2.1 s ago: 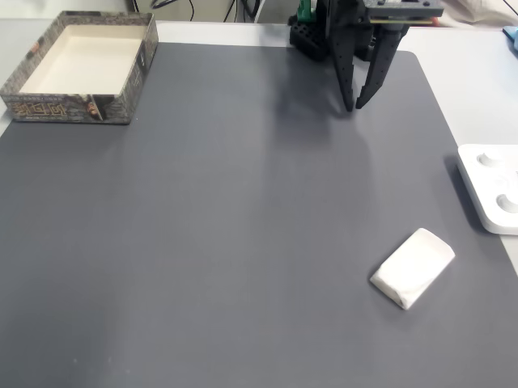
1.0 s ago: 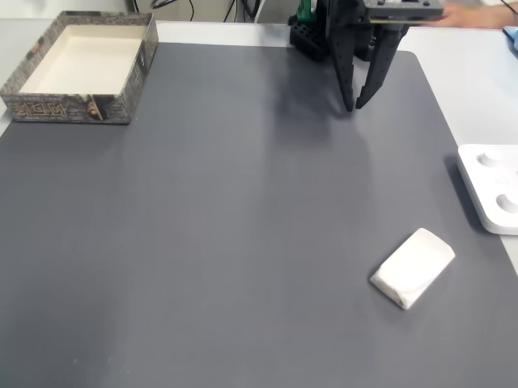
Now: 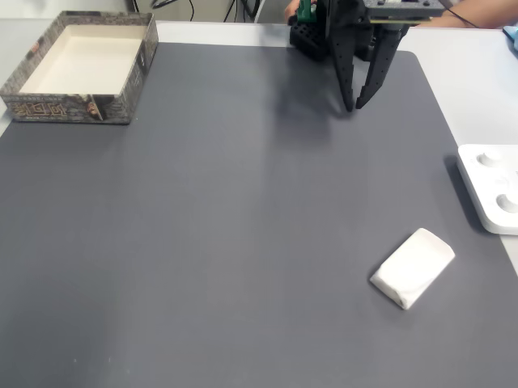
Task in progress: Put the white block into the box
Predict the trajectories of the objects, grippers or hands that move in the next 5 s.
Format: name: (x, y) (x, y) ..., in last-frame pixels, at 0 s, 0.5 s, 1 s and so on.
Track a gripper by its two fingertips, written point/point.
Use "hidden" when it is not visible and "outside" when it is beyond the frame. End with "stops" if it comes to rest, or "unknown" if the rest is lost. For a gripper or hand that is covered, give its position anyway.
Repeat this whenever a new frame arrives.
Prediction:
black robot gripper: (350, 110)/(358, 108) (352, 100)/(360, 98) (370, 115)/(379, 112) (388, 129)/(398, 126) (405, 144)/(417, 141) (416, 192)/(428, 188) (418, 222)/(431, 220) (426, 251)/(439, 248) (424, 257)/(437, 255) (422, 255)/(435, 252) (420, 251)/(432, 250)

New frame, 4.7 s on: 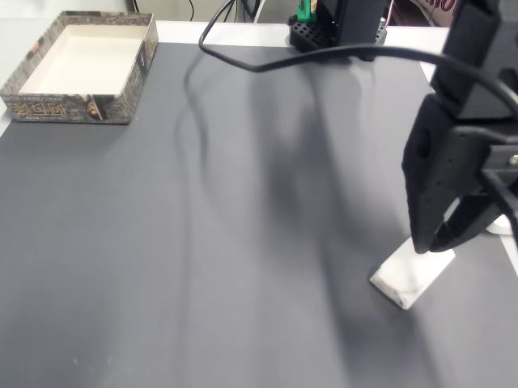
black robot gripper: (420, 252)/(433, 250) (419, 250)/(431, 251) (409, 247)/(426, 255) (399, 246)/(448, 271) (390, 245)/(468, 285) (384, 244)/(468, 283) (384, 245)/(469, 281) (381, 249)/(465, 281) (378, 254)/(458, 286) (379, 258)/(459, 291) (377, 261)/(455, 293)

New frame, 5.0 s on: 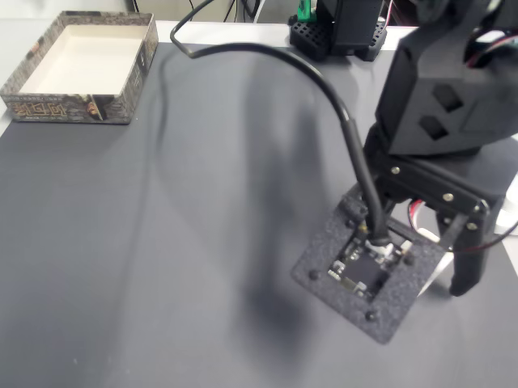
white block: (413, 268) (413, 268) (413, 268) (413, 268) (413, 268) (412, 268) (409, 265) (404, 258) (397, 234) (370, 163) (300, 73)
black robot gripper: (377, 261)/(455, 293) (377, 261)/(453, 293) (377, 261)/(446, 290) (378, 262)/(445, 291) (380, 262)/(448, 294) (383, 262)/(441, 292) (386, 260)/(431, 284) (387, 253)/(424, 274) (381, 228)/(418, 250) (353, 151)/(393, 178) (280, 59)/(312, 87)

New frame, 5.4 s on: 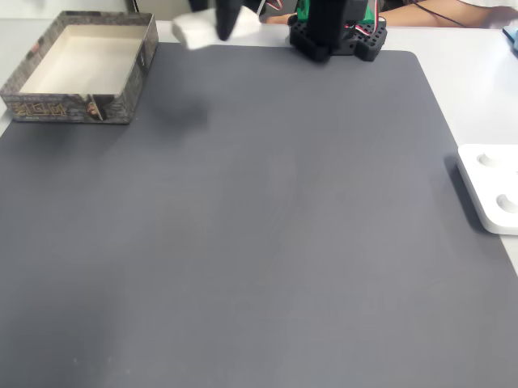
white block: (216, 26) (170, 29) (124, 32) (94, 34) (88, 33) (82, 33) (84, 54) (84, 66) (84, 76) stops
black robot gripper: (202, 19)/(223, 39) (158, 22)/(175, 41) (114, 24)/(128, 43) (83, 27)/(99, 44) (73, 28)/(99, 42) (63, 30)/(99, 40) (68, 51)/(102, 60) (67, 60)/(110, 66) (64, 65)/(119, 70) (58, 60)/(126, 64) (46, 31)/(122, 40)

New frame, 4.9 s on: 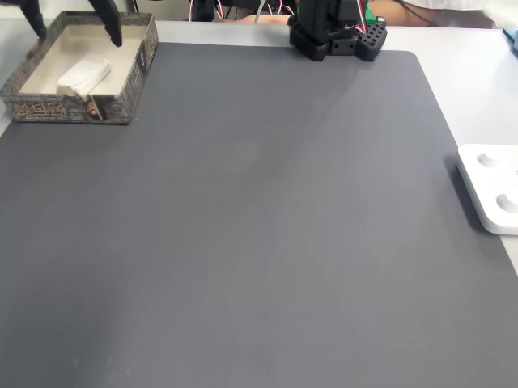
black robot gripper: (43, 37)/(118, 46) (71, 11)/(144, 23) (156, 20)/(194, 29) (262, 47)/(274, 45) (349, 78)/(359, 75) (367, 93)/(377, 90) (368, 104)/(377, 100) (368, 112)/(377, 109) (364, 112)/(373, 109) stops

